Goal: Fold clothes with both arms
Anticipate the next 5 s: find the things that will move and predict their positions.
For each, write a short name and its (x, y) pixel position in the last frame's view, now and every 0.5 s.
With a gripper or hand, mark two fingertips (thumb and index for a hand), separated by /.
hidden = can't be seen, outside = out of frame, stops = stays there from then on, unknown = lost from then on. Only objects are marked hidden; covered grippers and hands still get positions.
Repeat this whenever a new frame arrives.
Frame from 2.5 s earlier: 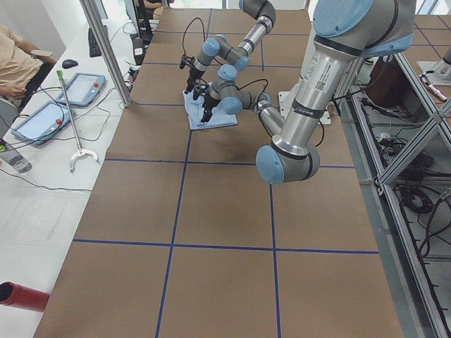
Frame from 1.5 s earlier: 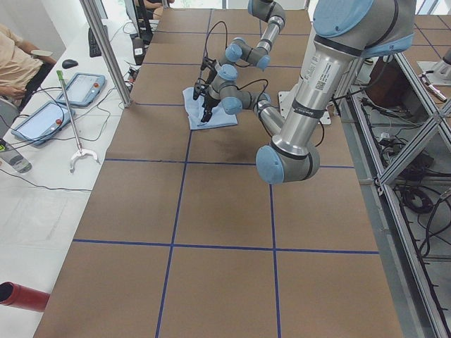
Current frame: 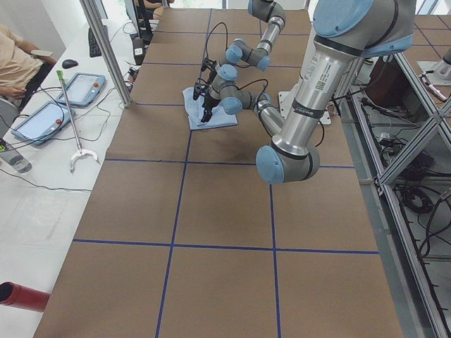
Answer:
robot's left gripper: (202, 122)/(204, 108) (202, 122)/(204, 108) (203, 122)/(204, 108) (206, 125)/(206, 112) (208, 126)/(207, 115) (204, 127)/(204, 115) (185, 133)/(185, 122) (169, 133)/(171, 120) (192, 121)/(192, 107) (200, 119)/(198, 112) (197, 121)/(196, 114)
robot's right gripper: (204, 92)/(204, 92) (193, 88)/(193, 88) (189, 90)/(190, 88) (185, 88)/(188, 79) (187, 84)/(190, 74) (187, 83)/(191, 74) (188, 83)/(191, 74) (190, 82)/(193, 73) stops

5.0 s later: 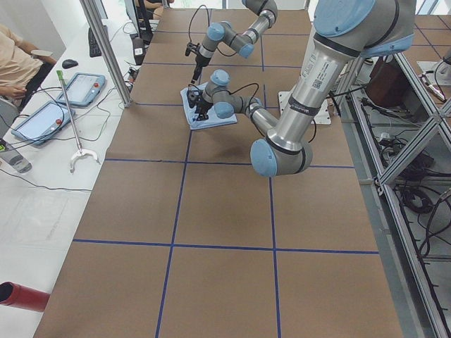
light blue cloth: (208, 105) (208, 105) (208, 105) (208, 105) (208, 105) (208, 105) (204, 108) (200, 113) stops
robot's left gripper: (198, 121)/(196, 114) (193, 125)/(192, 119) (194, 126)/(192, 120) (195, 125)/(193, 118) (196, 123)/(195, 121) (193, 126)/(193, 126) (181, 138)/(181, 138) (171, 135)/(171, 133) (178, 132)/(180, 120) (188, 133)/(194, 120) (185, 161)/(197, 147)
robot's right gripper: (193, 83)/(196, 75) (193, 83)/(196, 74) (193, 83)/(196, 74) (193, 83)/(196, 74) (193, 83)/(196, 74) (193, 84)/(196, 75) (193, 84)/(196, 75) (193, 83)/(196, 74) (192, 78)/(194, 69) (192, 44)/(191, 36) (206, 15)/(203, 8)

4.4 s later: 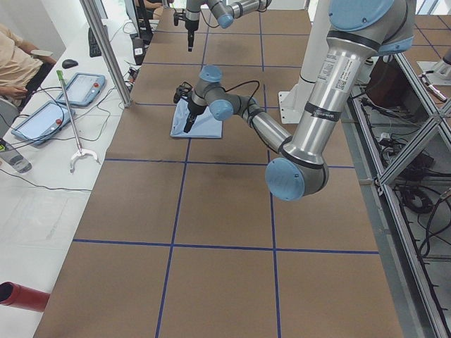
human hand on the right: (49, 61)/(56, 63) (49, 61)/(56, 63) (49, 61)/(56, 63) (49, 61)/(56, 63) (49, 61)/(56, 63) (50, 61)/(56, 63) (50, 61)/(57, 62) (52, 59)/(58, 61) (60, 50)/(65, 50) (48, 50)/(53, 50) (37, 51)/(42, 49)
robot's left gripper: (186, 132)/(191, 119) (187, 152)/(198, 139) (188, 202)/(198, 183) (210, 236)/(217, 212) (216, 238)/(222, 214) (215, 236)/(222, 212) (219, 238)/(225, 214) (217, 234)/(222, 210) stops
robot's right gripper: (191, 53)/(191, 44) (202, 18)/(200, 11) (222, 11)/(219, 4) (228, 7)/(227, 0) stops

